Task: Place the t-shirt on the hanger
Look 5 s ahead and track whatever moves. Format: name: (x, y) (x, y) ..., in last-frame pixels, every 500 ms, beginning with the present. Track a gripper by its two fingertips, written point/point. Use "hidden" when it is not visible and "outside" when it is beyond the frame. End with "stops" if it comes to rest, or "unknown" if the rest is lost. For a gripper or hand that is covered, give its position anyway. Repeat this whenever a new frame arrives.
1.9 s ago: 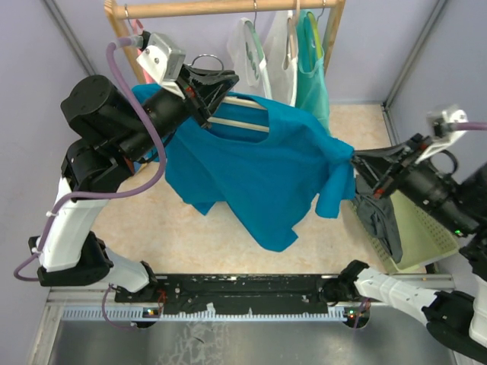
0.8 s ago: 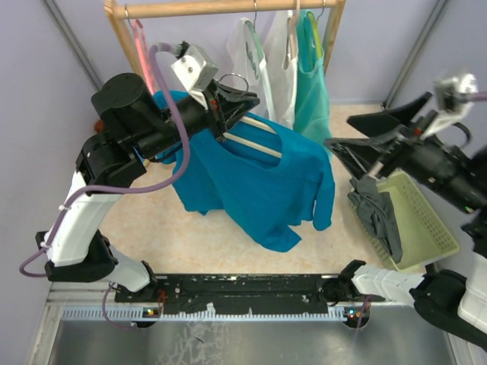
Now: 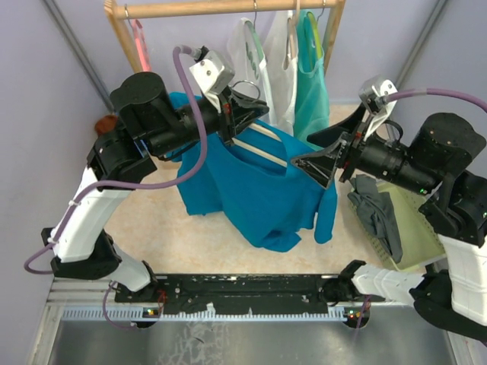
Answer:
teal blue t-shirt: (250, 172) (252, 173) (256, 174) (268, 179) (281, 179) (292, 181) (285, 177) (279, 170) (294, 168) (285, 130) (260, 96)
cream wooden hanger: (243, 137) (246, 138) (249, 140) (262, 143) (280, 147) (293, 152) (293, 152) (296, 149) (308, 134) (291, 84) (270, 34)
robot's left gripper: (269, 105)/(269, 106) (272, 107)/(272, 107) (273, 106)/(275, 109) (238, 99)/(251, 114) (176, 132)/(193, 141) (184, 131)/(203, 143) (195, 127)/(195, 127) (154, 110)/(154, 110) (170, 111)/(179, 115) (148, 111)/(158, 114) (135, 113)/(145, 117)
robot's right gripper: (289, 155)/(304, 136) (288, 150)/(297, 138) (291, 145)/(291, 145) (305, 149)/(305, 149) (347, 155)/(347, 155) (344, 168)/(344, 167) (347, 173)/(347, 173) (348, 168)/(348, 168) (354, 153)/(354, 153) (331, 106)/(331, 106) (309, 63)/(309, 62)

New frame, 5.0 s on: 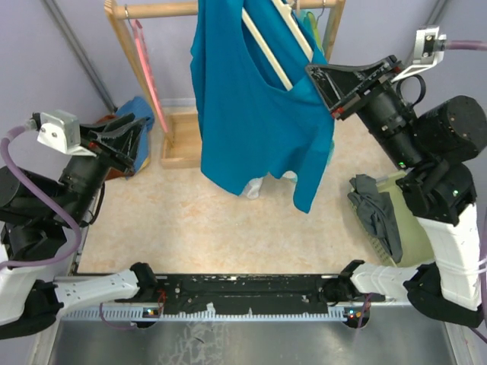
teal blue t-shirt: (260, 95) (246, 122) (229, 118) (228, 116) (232, 113) (235, 114) stops
cream wooden hanger: (271, 32) (244, 75) (217, 70) (215, 60) (223, 51) (229, 50) (234, 48) (236, 46) (235, 44) stops
robot's left gripper: (135, 113)/(145, 117) (134, 116)/(143, 120) (148, 122)/(156, 126) (186, 152)/(193, 155) (207, 174)/(212, 178) (208, 176)/(214, 179) (211, 178)/(217, 181) (212, 176)/(218, 178) (217, 186)/(225, 187) (201, 170)/(208, 170) (203, 140)/(210, 139)
robot's right gripper: (309, 63)/(310, 63) (270, 98)/(270, 98) (240, 86)/(240, 86) (231, 72)/(231, 72) (238, 65)/(239, 65) (248, 54)/(248, 54) (247, 62)/(248, 62) (238, 64)/(265, 59) (298, 102)/(331, 94) (297, 158)/(324, 150) (300, 177)/(325, 172)

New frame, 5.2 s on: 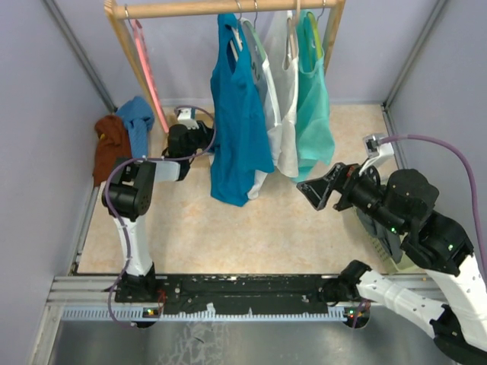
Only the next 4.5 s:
robot's left gripper: (209, 130)/(215, 130) (214, 116)/(219, 116) (224, 110)/(226, 111) (216, 107)/(216, 107) (207, 90)/(207, 90) (207, 88)/(207, 88) (209, 112)/(225, 111) (201, 127)/(221, 125) (192, 162)/(213, 161) (180, 177)/(201, 180)
robot's right gripper: (298, 182)/(322, 177) (294, 194)/(318, 191) (287, 198)/(309, 197) (284, 198)/(306, 198) (276, 197)/(299, 197) (274, 195)/(296, 195) (276, 200)/(297, 198) (282, 207)/(303, 204) (284, 205)/(306, 202) (286, 207)/(310, 206)

